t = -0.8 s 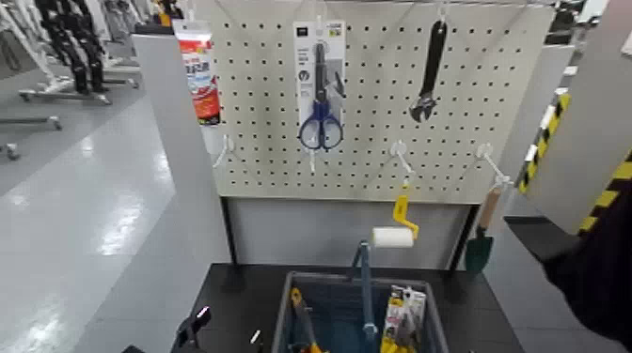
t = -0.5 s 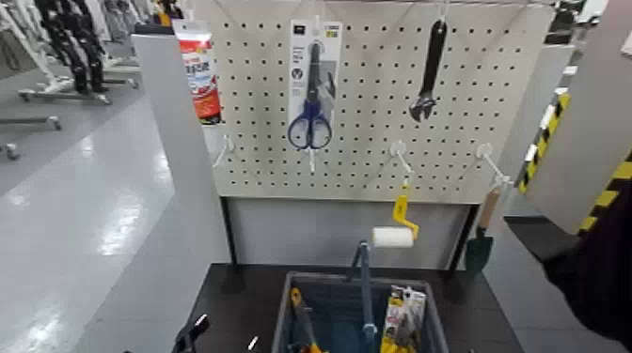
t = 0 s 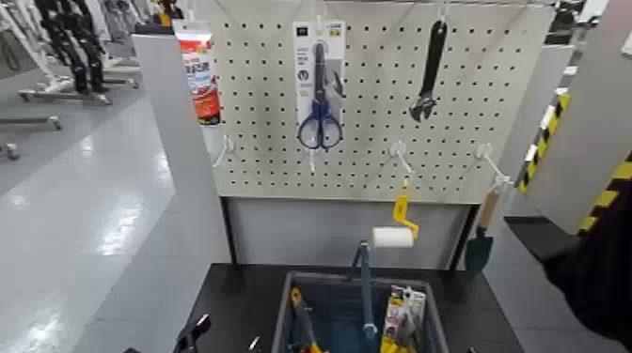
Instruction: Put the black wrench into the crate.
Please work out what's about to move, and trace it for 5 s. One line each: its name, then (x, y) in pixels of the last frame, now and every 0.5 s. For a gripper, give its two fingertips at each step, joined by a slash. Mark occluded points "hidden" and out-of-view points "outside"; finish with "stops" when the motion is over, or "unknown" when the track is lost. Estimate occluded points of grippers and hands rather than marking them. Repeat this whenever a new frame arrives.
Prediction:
black adjustable wrench: (430, 72) (430, 72) (430, 72) (430, 72) (430, 72) (430, 72) (430, 72) (431, 71) (434, 70) (435, 65) (440, 39)
robot's left gripper: (209, 322)/(259, 345) (212, 321)/(261, 344) (214, 318)/(263, 341) (216, 314)/(265, 337) (219, 311)/(268, 335) (221, 308)/(270, 332) (224, 305)/(273, 330) stops
robot's right gripper: outside (426, 343)/(482, 331) (436, 287)/(489, 274) (435, 231)/(485, 216) (440, 171)/(486, 156) (438, 128)/(479, 112) (428, 100)/(464, 81) (420, 88)/(432, 81) (426, 79)/(428, 78) (425, 79)/(426, 78) (430, 54)/(432, 53)

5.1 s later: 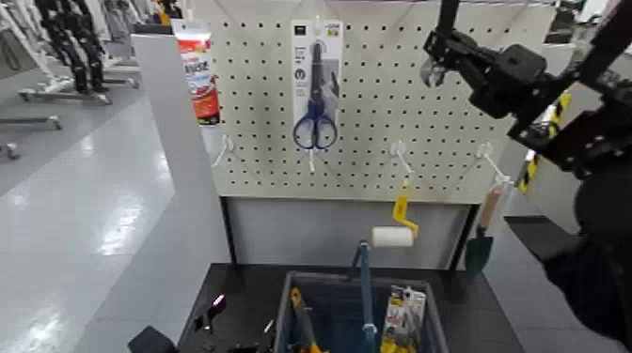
black adjustable wrench: (442, 30) (434, 41) (422, 141) (408, 238) (396, 293) (378, 335) (373, 339) stops
robot's right gripper: (432, 44)/(434, 43) (426, 48)/(428, 46) (415, 141)/(417, 140) (400, 245)/(402, 245) (392, 294)/(394, 294) (386, 311)/(400, 308) (384, 314)/(415, 305) (382, 303)/(415, 291) (404, 312)/(453, 293) outside/(485, 347) outside

